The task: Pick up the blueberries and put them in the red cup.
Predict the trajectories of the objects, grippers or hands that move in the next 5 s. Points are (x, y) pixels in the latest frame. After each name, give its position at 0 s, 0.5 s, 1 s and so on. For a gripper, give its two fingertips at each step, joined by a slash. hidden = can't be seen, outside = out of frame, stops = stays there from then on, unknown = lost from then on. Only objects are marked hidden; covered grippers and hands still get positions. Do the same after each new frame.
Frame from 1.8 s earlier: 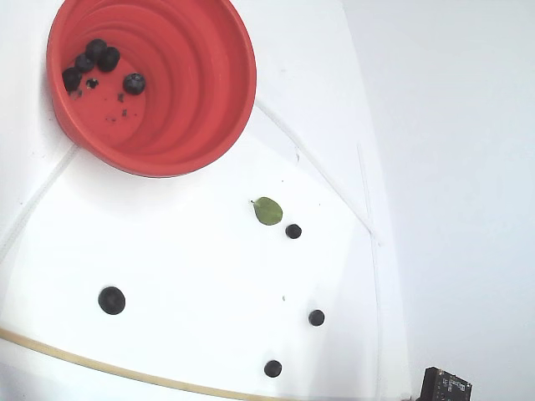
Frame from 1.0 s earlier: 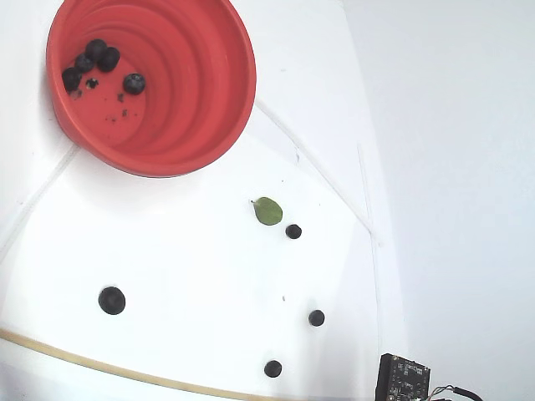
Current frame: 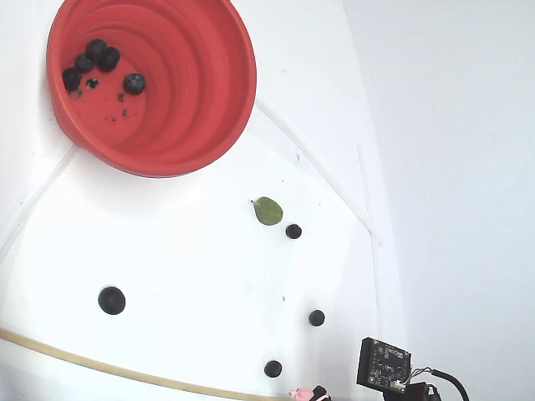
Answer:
black gripper with pink tips: (293, 393)/(324, 399) (291, 382)/(321, 397) (283, 377)/(314, 392) (274, 370)/(305, 385) (266, 367)/(298, 382) (258, 363)/(291, 379) (255, 360)/(288, 376) (260, 358)/(292, 374) (256, 358)/(288, 374) (259, 361)/(285, 373) (265, 359)/(286, 368)

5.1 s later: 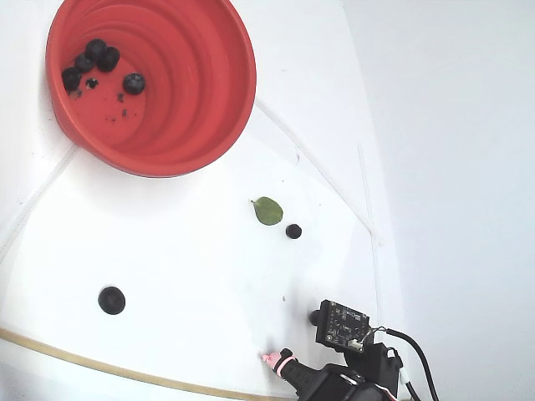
blueberry: hidden hidden hidden (324, 291) (309, 279) (296, 246) (275, 206) (244, 167) (200, 122) (120, 93) (121, 45)
black gripper with pink tips: (267, 358)/(286, 367) (284, 340)/(305, 348) (302, 321)/(325, 329) (304, 299)/(332, 304) (285, 278)/(319, 279) (269, 247)/(308, 244) (245, 208)/(289, 204) (212, 170)/(259, 164) (201, 118)/(253, 118) (197, 96)/(255, 102) (239, 117)/(292, 124)

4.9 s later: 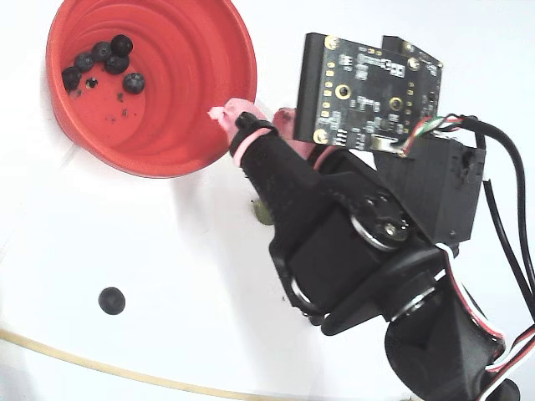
black gripper with pink tips: (227, 110)/(281, 117) (289, 144)/(335, 150) (314, 191)/(355, 196) (324, 237)/(361, 241) (325, 254)/(360, 258) (326, 264)/(358, 269) (311, 270)/(343, 276) (313, 252)/(344, 260) (303, 242)/(337, 250) (298, 236)/(331, 246) (293, 231)/(326, 241)

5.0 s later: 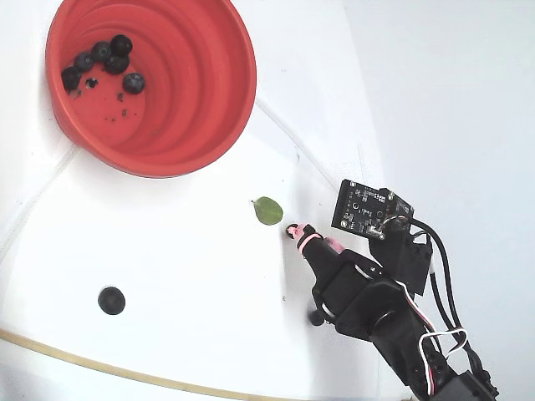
green leaf: (267, 211) (268, 210) (268, 210) (267, 209) (266, 209) (265, 210) (266, 210) (267, 210) (267, 213) (264, 225) (259, 234)
black gripper with pink tips: (293, 231)/(326, 241) (285, 229)/(318, 241) (278, 227)/(310, 240) (282, 221)/(314, 234) (277, 219)/(310, 231) (273, 217)/(305, 228) (273, 218)/(304, 229) (274, 220)/(303, 230) (274, 223)/(301, 233) (273, 233)/(298, 240) (277, 229)/(303, 236)

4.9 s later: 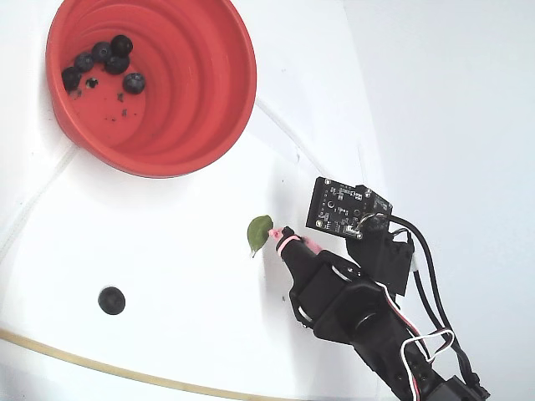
blueberry: hidden hidden hidden hidden (277, 152) (262, 135) (223, 123) (168, 116) (94, 78) stops
black gripper with pink tips: (275, 232)/(300, 239) (286, 218)/(313, 225) (292, 187)/(322, 194) (275, 162)/(309, 167) (251, 145)/(288, 148) (233, 127)/(275, 129) (204, 111)/(251, 113) (181, 92)/(236, 95) (222, 95)/(276, 104) (275, 140)/(322, 150) (301, 193)/(341, 199)

